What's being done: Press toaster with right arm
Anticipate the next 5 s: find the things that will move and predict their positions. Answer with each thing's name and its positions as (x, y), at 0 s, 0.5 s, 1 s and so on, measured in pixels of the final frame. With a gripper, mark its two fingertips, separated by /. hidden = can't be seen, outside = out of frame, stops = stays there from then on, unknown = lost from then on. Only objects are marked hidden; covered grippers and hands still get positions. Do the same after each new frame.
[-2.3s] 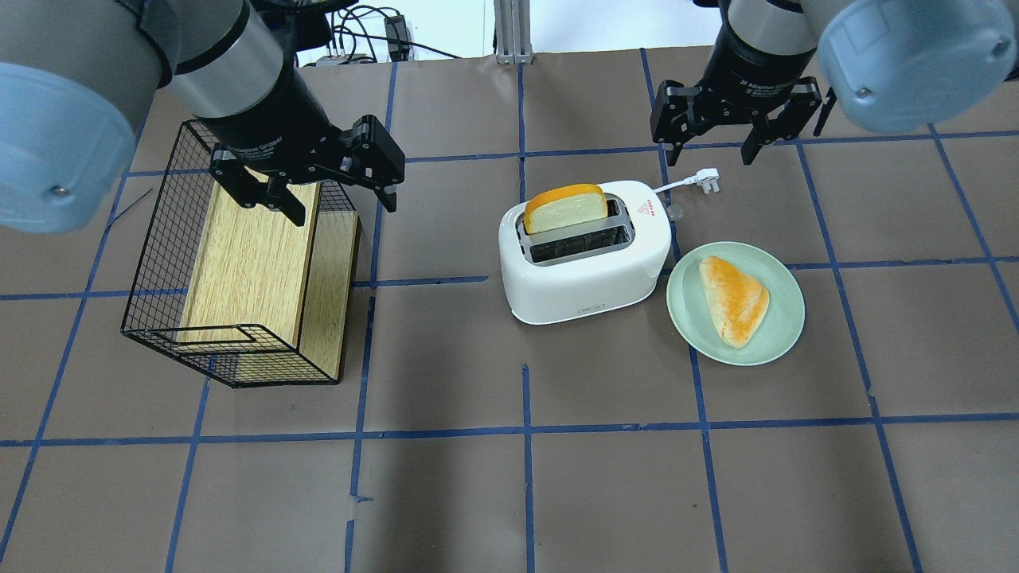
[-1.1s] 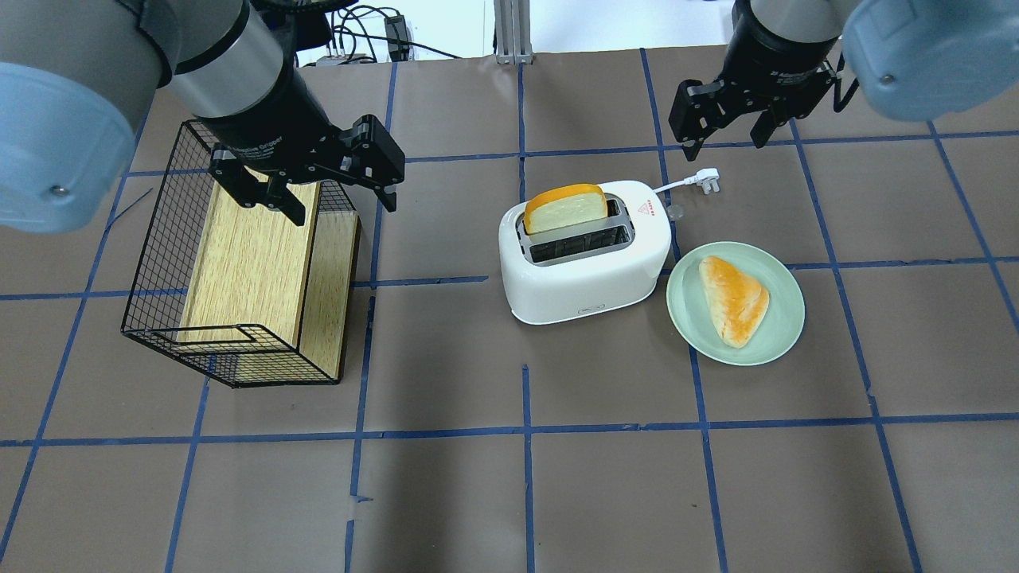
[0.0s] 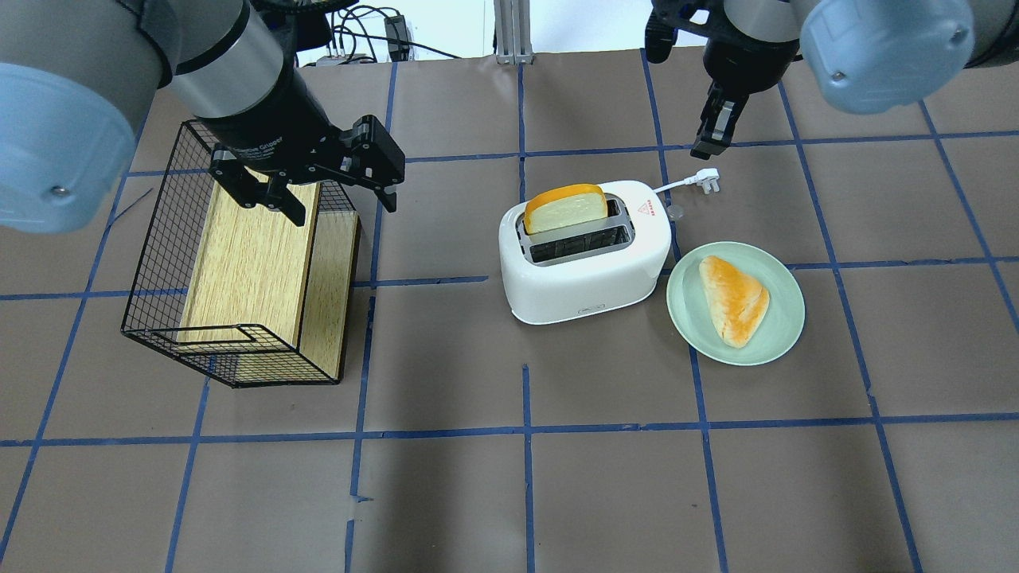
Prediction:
right gripper: (699, 156)/(716, 146) (694, 165)/(705, 156) (690, 177)/(695, 169) (686, 197)/(689, 188) (683, 217)/(684, 206) (682, 223)/(682, 212) (683, 220)/(683, 211) (682, 226)/(682, 217) (682, 235)/(680, 226) (681, 249)/(680, 239) (680, 255)/(679, 246)

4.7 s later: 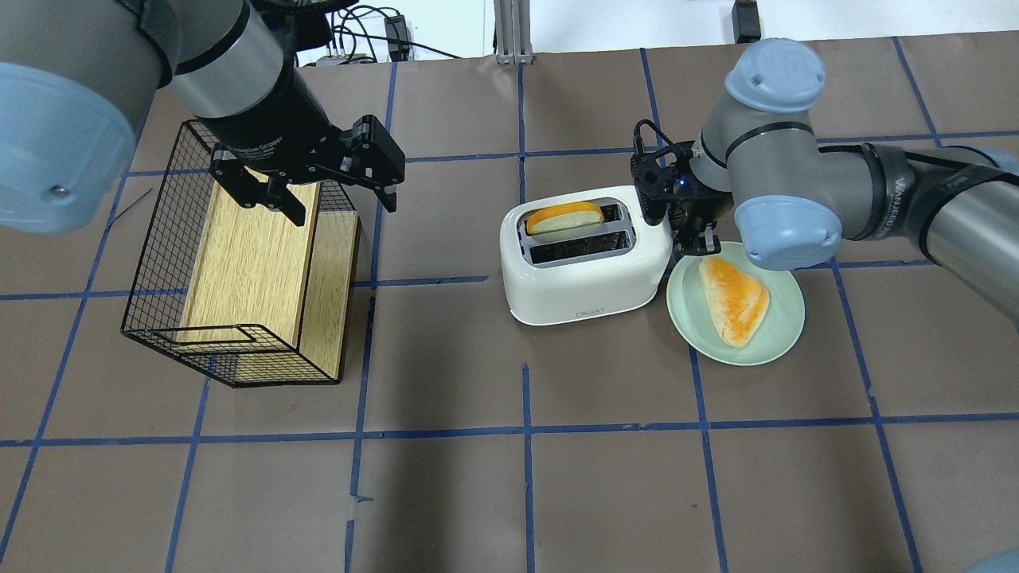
right gripper: (681, 253)/(680, 244) (680, 256)/(678, 246) (682, 246)/(681, 236) (692, 220)/(698, 210) (704, 191)/(718, 180) (706, 189)/(723, 171) (715, 182)/(773, 158) (718, 176)/(780, 157) (717, 180)/(779, 161) (721, 180)/(786, 169) (722, 181)/(790, 174)

